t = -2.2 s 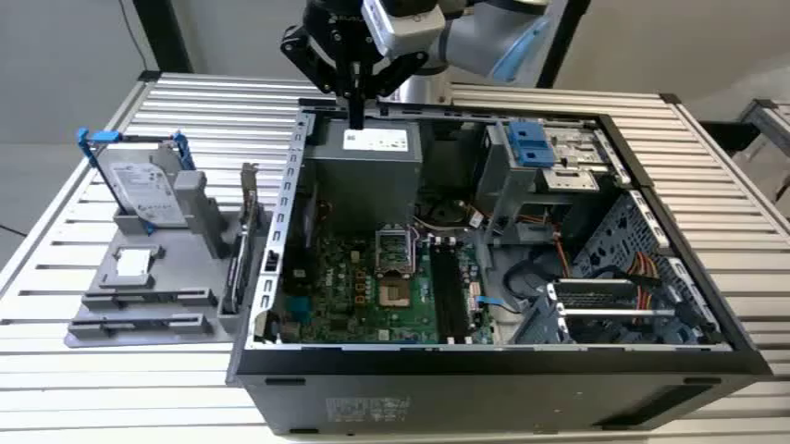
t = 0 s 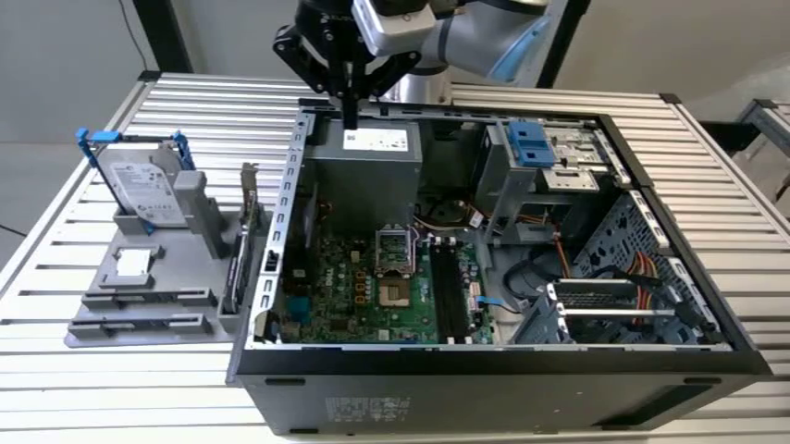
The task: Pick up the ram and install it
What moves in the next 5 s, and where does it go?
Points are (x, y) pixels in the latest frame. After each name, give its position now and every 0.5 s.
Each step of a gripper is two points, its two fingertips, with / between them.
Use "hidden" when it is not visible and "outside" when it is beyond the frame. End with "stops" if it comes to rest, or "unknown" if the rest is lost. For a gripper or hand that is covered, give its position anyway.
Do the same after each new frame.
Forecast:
black robot gripper: (347, 127)/(354, 127) (344, 127)/(352, 127) (342, 127)/(349, 127) (339, 127)/(346, 127) (335, 127)/(343, 127) (332, 127)/(339, 127) (328, 127)/(336, 127) (326, 127)/(332, 127) (322, 127)/(330, 127) stops

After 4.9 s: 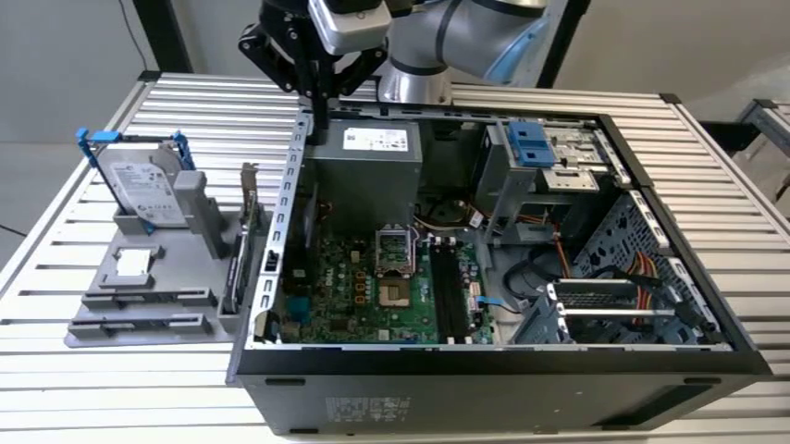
black robot gripper: (317, 127)/(325, 127) (315, 127)/(321, 127) (311, 127)/(318, 127) (307, 126)/(315, 126) (304, 126)/(311, 126) (300, 126)/(307, 126) (296, 126)/(303, 126) (291, 126)/(299, 126) (286, 126)/(294, 126) (282, 126)/(289, 126) (277, 126)/(284, 126)

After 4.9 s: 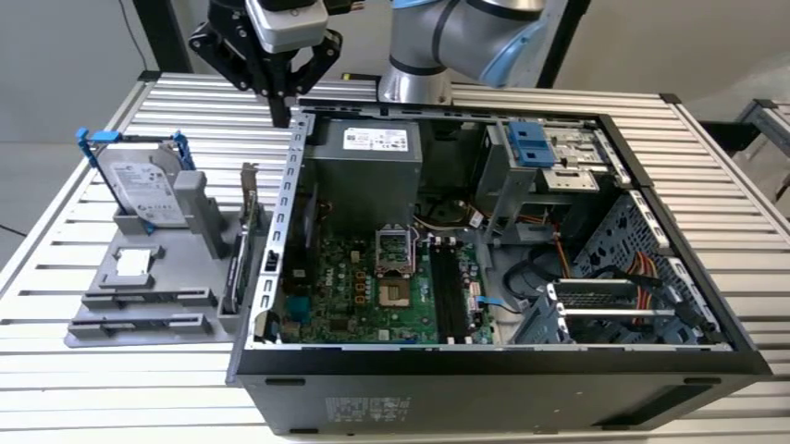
black robot gripper: (278, 126)/(285, 126) (272, 126)/(281, 126) (268, 126)/(276, 126) (263, 126)/(270, 126) (258, 125)/(265, 125) (253, 125)/(260, 125) (248, 125)/(255, 125) (242, 125)/(250, 125) (237, 125)/(245, 125) (232, 125)/(239, 125) (225, 125)/(233, 125)

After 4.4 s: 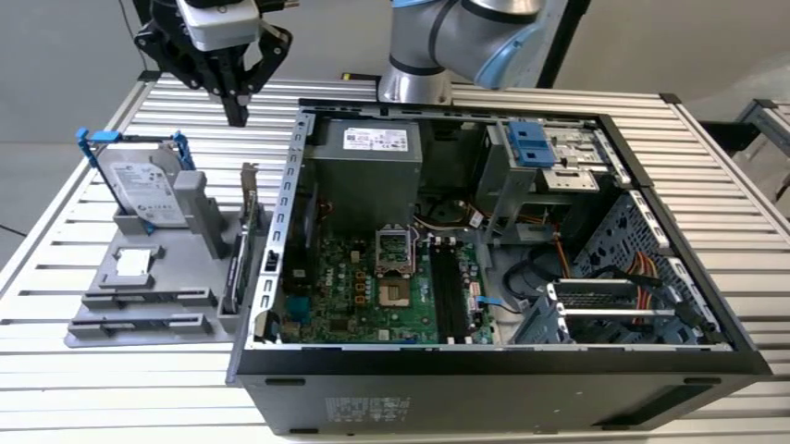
black robot gripper: (233, 125)/(241, 125) (226, 125)/(234, 125) (219, 125)/(227, 125) (212, 125)/(220, 125) (205, 124)/(214, 124) (198, 123)/(207, 123) (191, 123)/(200, 123) (185, 123)/(194, 123) (178, 123)/(187, 123) (170, 123)/(179, 123) (163, 123)/(172, 123)

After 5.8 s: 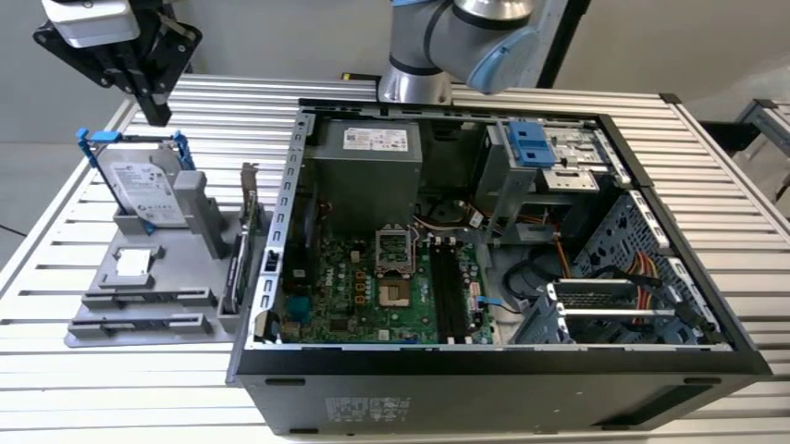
black robot gripper: (154, 125)/(163, 125) (147, 126)/(156, 126) (141, 127)/(149, 127) (134, 129)/(142, 129) (128, 130)/(137, 130) (125, 133)/(134, 133) (122, 137)/(130, 137) (117, 140)/(125, 140) (112, 142)/(121, 142) stops

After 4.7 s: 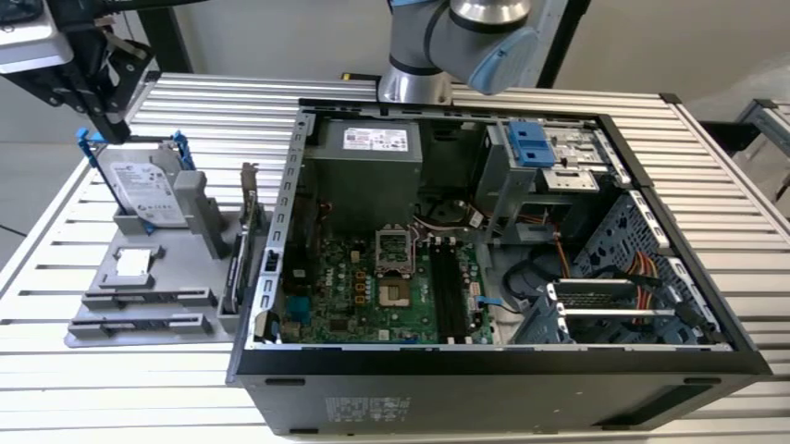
black robot gripper: (112, 143)/(121, 143) (109, 147)/(118, 147) (105, 154)/(114, 154) (101, 161)/(111, 161) (98, 168)/(108, 168) (94, 175)/(104, 175) (90, 181)/(100, 181) (87, 187)/(97, 187) (84, 194)/(94, 194) stops

